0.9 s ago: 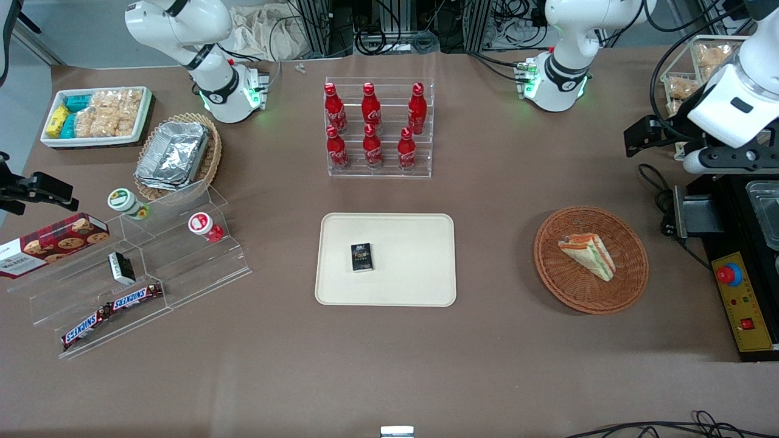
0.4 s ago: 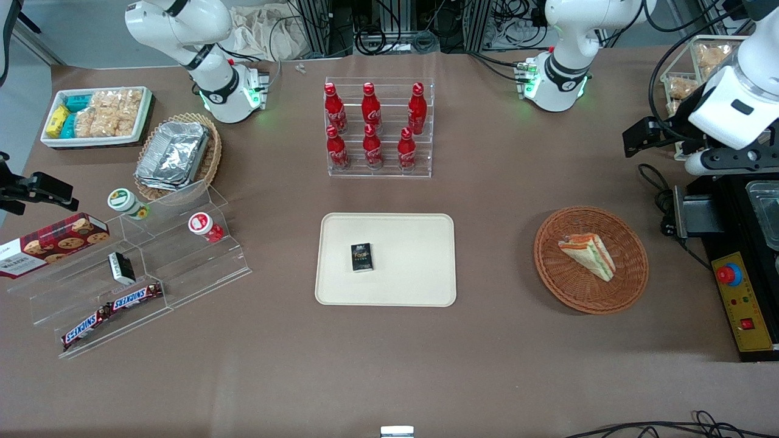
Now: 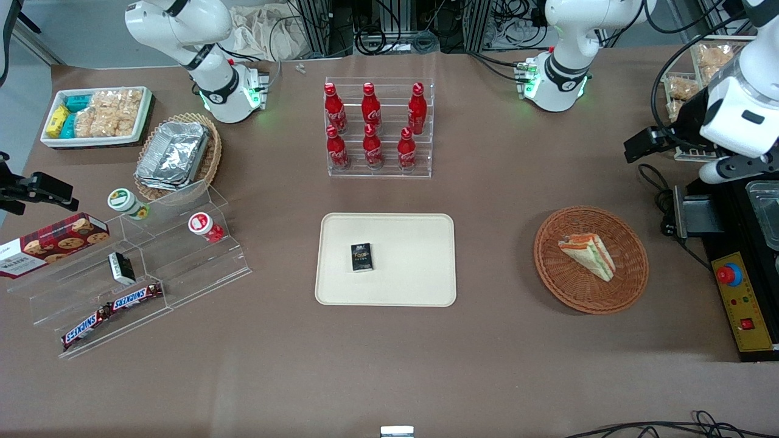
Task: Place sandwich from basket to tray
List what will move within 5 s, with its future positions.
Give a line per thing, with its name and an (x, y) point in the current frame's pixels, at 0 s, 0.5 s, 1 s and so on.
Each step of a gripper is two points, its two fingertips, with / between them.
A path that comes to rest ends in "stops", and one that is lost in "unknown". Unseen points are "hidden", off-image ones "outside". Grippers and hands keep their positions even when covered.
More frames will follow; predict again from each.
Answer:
wrapped triangular sandwich: (589, 254) (589, 254) (589, 254) (589, 254) (589, 254) (589, 254) (592, 252) (597, 249) (597, 245) (533, 234) (476, 237)
gripper: (630, 167)/(678, 155) (643, 190)/(683, 171) (627, 217)/(658, 194) (608, 242)/(632, 216) (594, 258)/(614, 232) (582, 261)/(601, 236) (579, 262)/(597, 239) (585, 257)/(592, 248) (596, 244)/(600, 239) (529, 228)/(535, 224) (471, 225)/(478, 224)

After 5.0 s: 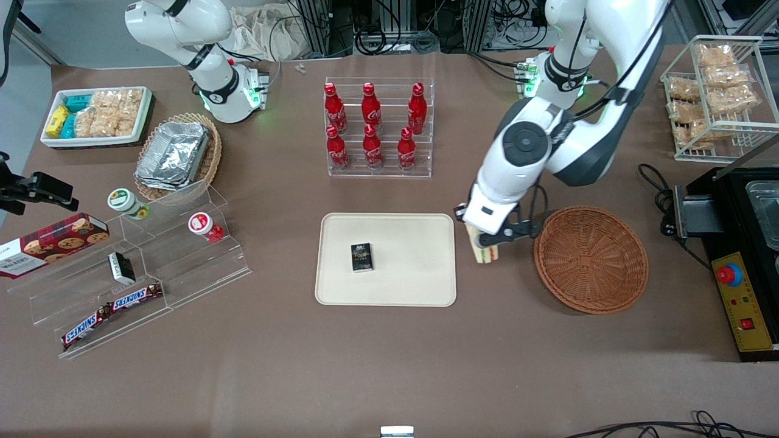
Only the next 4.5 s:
wrapped triangular sandwich: (478, 236) (445, 248) (438, 253) stops
gripper: (475, 225)/(481, 223) (440, 237)/(446, 237) (435, 243)/(441, 244) (434, 245)/(442, 245) (424, 244)/(453, 245) (425, 253)/(458, 253) (457, 265)/(493, 260) (499, 254)/(540, 248) (583, 209)/(629, 206) (635, 161)/(685, 155)

